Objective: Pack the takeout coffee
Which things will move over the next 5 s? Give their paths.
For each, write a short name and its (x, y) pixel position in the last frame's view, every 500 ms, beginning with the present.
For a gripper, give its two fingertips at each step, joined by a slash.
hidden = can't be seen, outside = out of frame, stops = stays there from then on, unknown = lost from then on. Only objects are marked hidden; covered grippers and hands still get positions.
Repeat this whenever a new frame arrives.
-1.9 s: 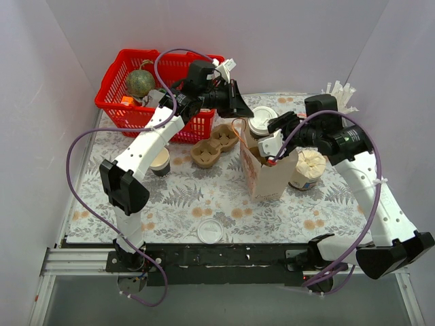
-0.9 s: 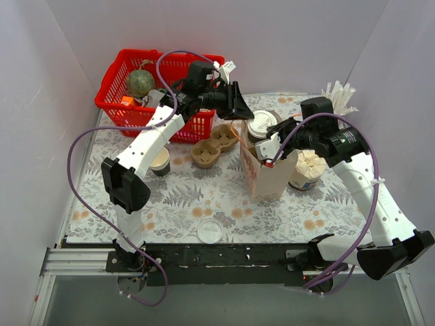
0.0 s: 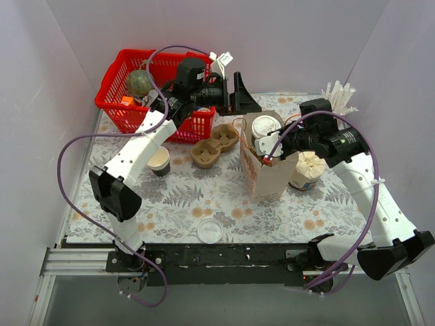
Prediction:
coffee cup with white lid: (264, 132) (260, 135) hidden hidden hidden hidden hidden hidden hidden (257, 145) (257, 145)
robot's left gripper: (247, 112)/(262, 109) (205, 115)/(225, 114) (193, 144)/(213, 140) (188, 145)/(209, 140) (186, 146)/(207, 140) (186, 147)/(207, 141) (187, 149)/(208, 142) (189, 147)/(210, 140) (196, 145)/(216, 139) stops
robot's right gripper: (271, 139)/(270, 134) (265, 139)/(265, 134) (264, 146)/(263, 142) (262, 153)/(262, 148) (261, 153)/(261, 149) (262, 151)/(262, 147) (262, 155)/(262, 143) (264, 156)/(265, 140) (265, 151)/(266, 132) (265, 146)/(267, 124) (264, 130)/(271, 106)

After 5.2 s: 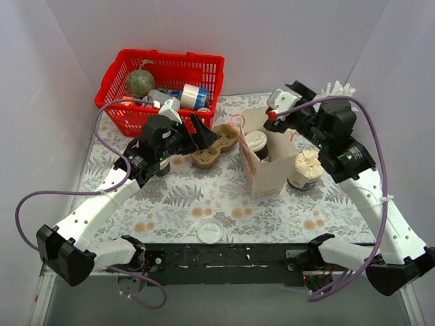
white wrapped straw: (338, 108) hidden hidden (338, 108) (338, 108) (338, 108) (338, 108) (338, 108) (342, 101) (323, 111) (302, 122)
robot's left gripper: (198, 141)/(218, 136) (198, 141)/(218, 136) (197, 141)/(218, 135) (197, 139)/(218, 134) (198, 140)/(219, 135) (197, 141)/(219, 136) (198, 141)/(219, 136) (198, 141)/(219, 136) (197, 141)/(218, 136) (195, 143)/(216, 138) (192, 149)/(213, 144)
robot's right gripper: (268, 108)/(285, 85) (283, 90)/(310, 73) (329, 78)/(358, 75) (343, 90)/(367, 96) (337, 100)/(357, 106) (332, 102)/(348, 107) (334, 100)/(345, 102) (338, 102)/(343, 103) (346, 98)/(346, 98) (351, 70)/(351, 70) (295, 88)/(295, 88)

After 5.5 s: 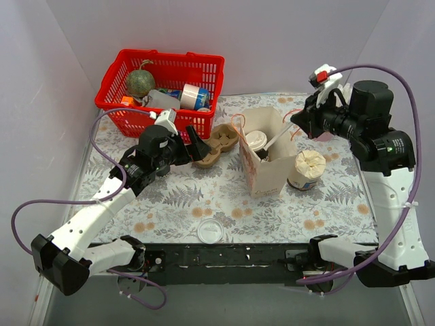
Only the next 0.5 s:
white wrapped straw: (280, 134) (268, 160)
robot's right gripper: (291, 117)/(291, 117) (272, 142)/(281, 134)

